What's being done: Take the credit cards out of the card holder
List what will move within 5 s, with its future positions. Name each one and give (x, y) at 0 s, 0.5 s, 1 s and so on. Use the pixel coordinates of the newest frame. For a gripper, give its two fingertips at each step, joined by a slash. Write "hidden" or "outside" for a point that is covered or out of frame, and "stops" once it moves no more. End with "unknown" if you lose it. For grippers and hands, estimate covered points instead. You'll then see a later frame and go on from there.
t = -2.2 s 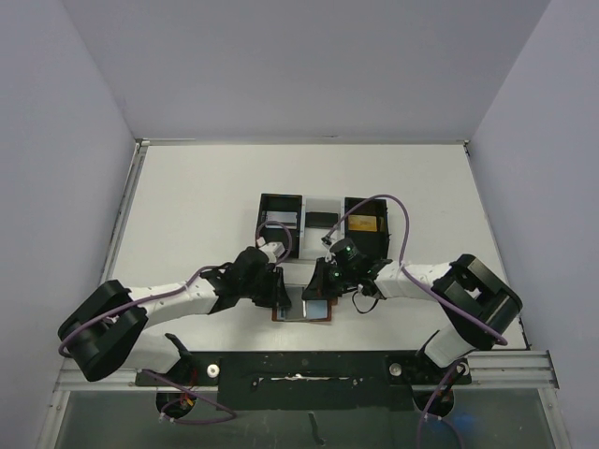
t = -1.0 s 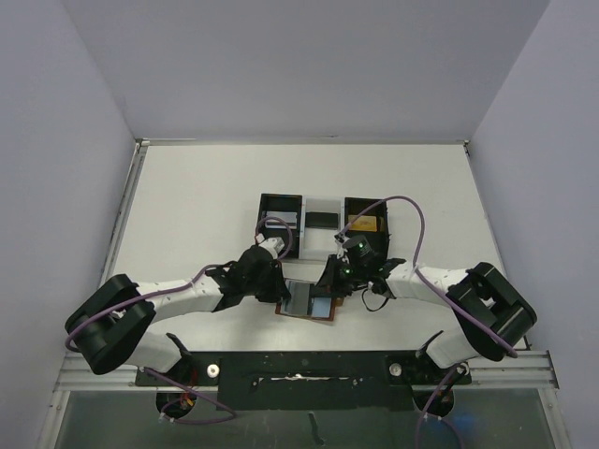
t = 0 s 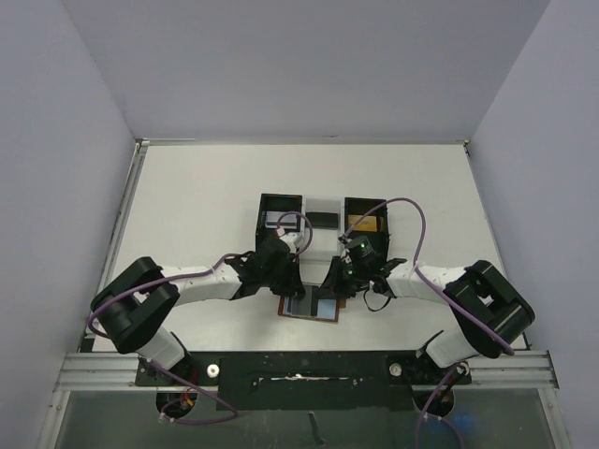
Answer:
black credit card: (308, 301) (308, 301) (308, 301) (312, 299) (312, 300) (313, 301) (315, 302) (318, 302) (322, 302) (324, 292) (332, 266)
robot's left gripper: (304, 292)/(304, 292) (297, 296)/(297, 296) (300, 300)/(300, 300) (302, 301)/(302, 301) (304, 303)/(304, 303) (305, 303)/(305, 303) (306, 303)/(306, 303) (308, 303)/(308, 303) (310, 304)/(310, 304) (309, 303)/(309, 303) (292, 284)/(300, 284)
robot's right gripper: (317, 295)/(317, 295) (312, 294)/(317, 297) (315, 296)/(315, 296) (318, 292)/(319, 293) (313, 292)/(315, 293) (314, 298)/(314, 298) (315, 298)/(316, 299) (320, 298)/(320, 298) (322, 296)/(324, 298) (326, 292)/(326, 292) (336, 267)/(336, 267)

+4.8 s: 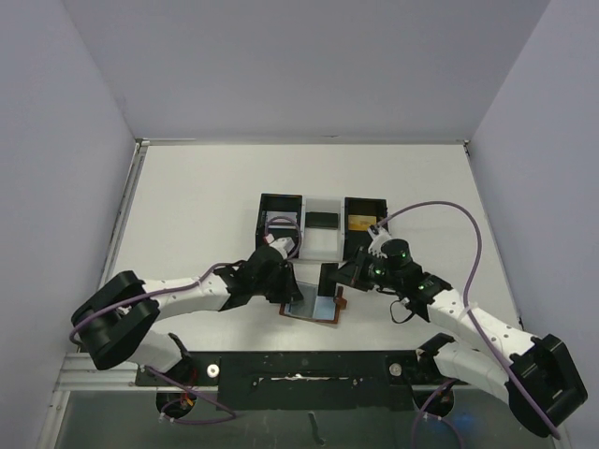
black credit card: (328, 279) (339, 248) hidden hidden hidden hidden hidden hidden hidden hidden (324, 219)
robot's left gripper: (301, 298)/(303, 298) (248, 255)/(268, 252) (208, 248)/(231, 244) (204, 243)/(227, 240) (204, 244)/(228, 241) (205, 244)/(228, 242) (206, 245)/(229, 242) (207, 246)/(230, 243) (211, 247)/(234, 246) stops
robot's right gripper: (331, 276)/(331, 276) (341, 246)/(341, 246) (334, 227)/(334, 227) (324, 215)/(324, 215) (324, 217)/(324, 217) (325, 211)/(325, 211) (325, 219)/(325, 215) (325, 222)/(327, 212) (324, 225)/(327, 212) (322, 227)/(327, 209) (317, 207)/(327, 187)

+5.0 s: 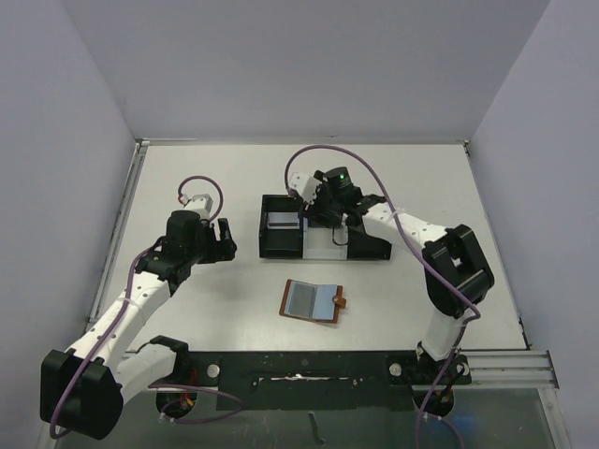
robot's left gripper: (212, 248)/(235, 246) (205, 244)/(228, 241) (197, 240)/(221, 236) (195, 241)/(220, 236) (195, 240)/(219, 236) (195, 240)/(219, 236) (195, 240)/(219, 236) (195, 241)/(220, 237) (197, 242)/(221, 237) (212, 243)/(235, 240) (269, 282)/(283, 284)
robot's right gripper: (317, 211)/(326, 191) (333, 200)/(364, 186) (340, 214)/(367, 217) (293, 268)/(322, 272) (293, 283)/(317, 285) (291, 285)/(313, 287) (288, 287)/(309, 288) (294, 288)/(311, 290) (295, 287)/(305, 288) (298, 288)/(304, 289) (301, 288)/(307, 289)

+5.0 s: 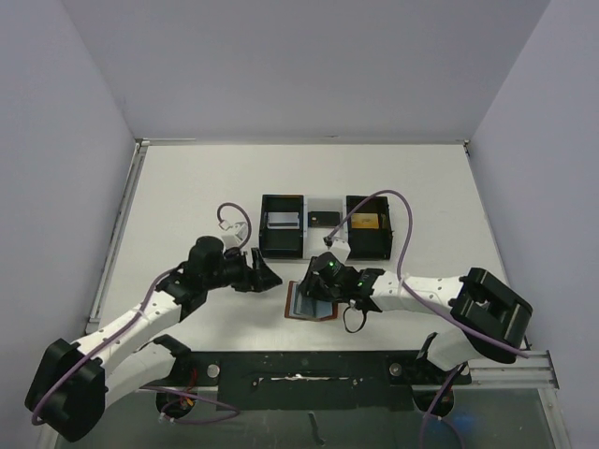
robot's left gripper: (266, 278)/(281, 280) (293, 302)/(300, 303) (300, 306)/(304, 306) (305, 300)/(310, 301) (320, 302)/(326, 303) (314, 297)/(321, 298) (311, 301)/(318, 302) (316, 299)/(323, 300) (318, 300)/(324, 301) (319, 300)/(323, 300) (314, 297)/(320, 297)
robot's right gripper: (300, 288)/(307, 289) (301, 287)/(307, 289) (301, 287)/(307, 289) (302, 277)/(318, 282) (319, 271)/(336, 278) (323, 277)/(334, 282) (324, 292)/(333, 296) (328, 298)/(337, 302) (328, 298)/(336, 302) stops

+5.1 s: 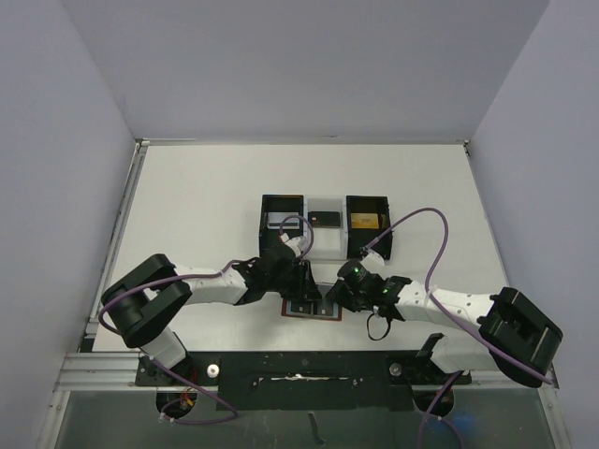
black credit card with chip: (326, 300) (324, 300) (322, 299) (319, 299) (316, 299) (316, 299) (315, 298) (310, 297) (298, 289) (285, 282) (278, 273)
robot's left gripper: (314, 297)/(320, 297) (315, 298)/(316, 298) (313, 296)/(313, 296) (310, 296)/(310, 296) (308, 297)/(308, 297) (308, 296)/(308, 296) (311, 297)/(312, 296) (308, 297)/(308, 297) (296, 289)/(296, 289) (280, 278)/(280, 278) (275, 278)/(275, 278)
robot's right gripper: (328, 296)/(332, 299) (328, 297)/(332, 299) (326, 296)/(329, 298) (325, 296)/(328, 297) (323, 293)/(328, 295) (317, 296)/(323, 299) (316, 296)/(321, 299) (319, 295)/(324, 298) (317, 285)/(323, 287) (304, 288)/(309, 290) (300, 270)/(324, 273)

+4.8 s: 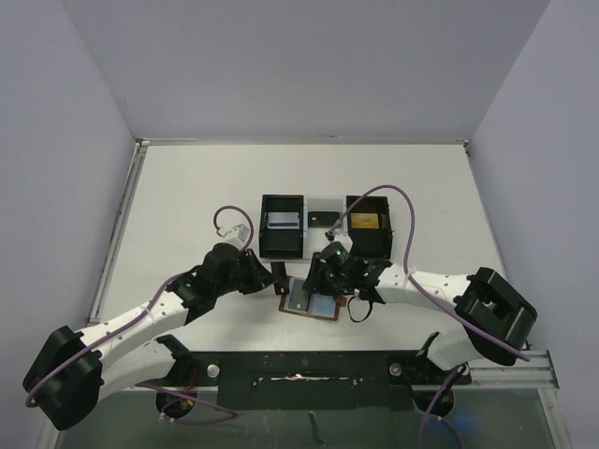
black credit card with chip: (279, 278) (277, 268) (280, 264) (286, 266) (288, 268) (289, 268) (295, 259) (325, 231) hidden hidden hidden
robot's left gripper: (276, 278)/(276, 278) (275, 267)/(275, 267) (276, 264)/(276, 264) (279, 267)/(279, 267) (280, 267)/(280, 267) (280, 267)/(280, 267) (269, 256)/(277, 256) (215, 237)/(239, 234) (189, 238)/(214, 231) stops
robot's right gripper: (304, 286)/(314, 288) (303, 258)/(330, 259) (304, 251)/(318, 252) (291, 260)/(296, 259) (289, 260)/(290, 260) (289, 262)/(289, 262) (297, 255)/(297, 255) (331, 231)/(331, 231) (330, 224)/(330, 224) (327, 222)/(327, 222) (324, 213)/(324, 213)

